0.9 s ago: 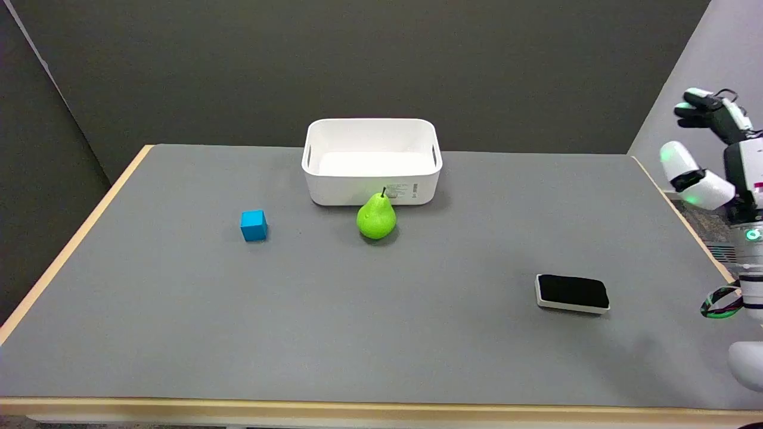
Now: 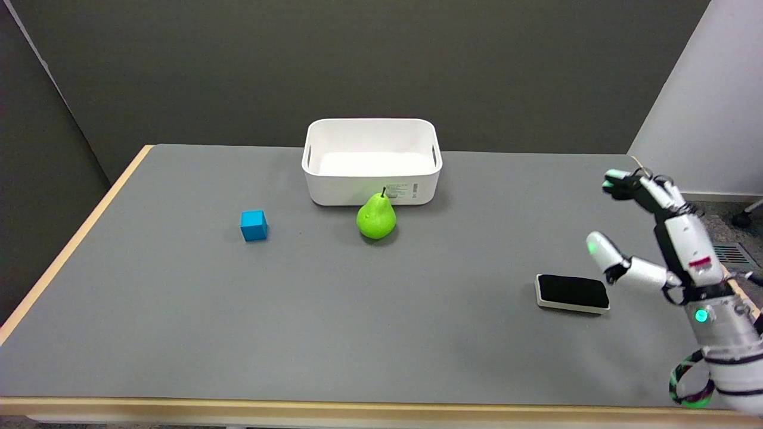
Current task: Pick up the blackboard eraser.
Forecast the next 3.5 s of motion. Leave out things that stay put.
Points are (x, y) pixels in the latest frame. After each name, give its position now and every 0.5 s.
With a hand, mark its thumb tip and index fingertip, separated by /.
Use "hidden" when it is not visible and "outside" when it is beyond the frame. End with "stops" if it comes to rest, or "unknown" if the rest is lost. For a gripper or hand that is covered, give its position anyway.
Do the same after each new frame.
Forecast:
black and white eraser: (572, 293) (572, 293) (572, 293) (572, 293) (572, 293) (572, 293) (566, 277) (558, 256)
white robot hand: (593, 236)/(603, 185) (567, 278)/(578, 219) (552, 307)/(563, 244) (553, 310)/(562, 252) (550, 307)/(560, 253) (551, 310)/(560, 256) (547, 296)/(559, 245) (540, 278)/(557, 230)

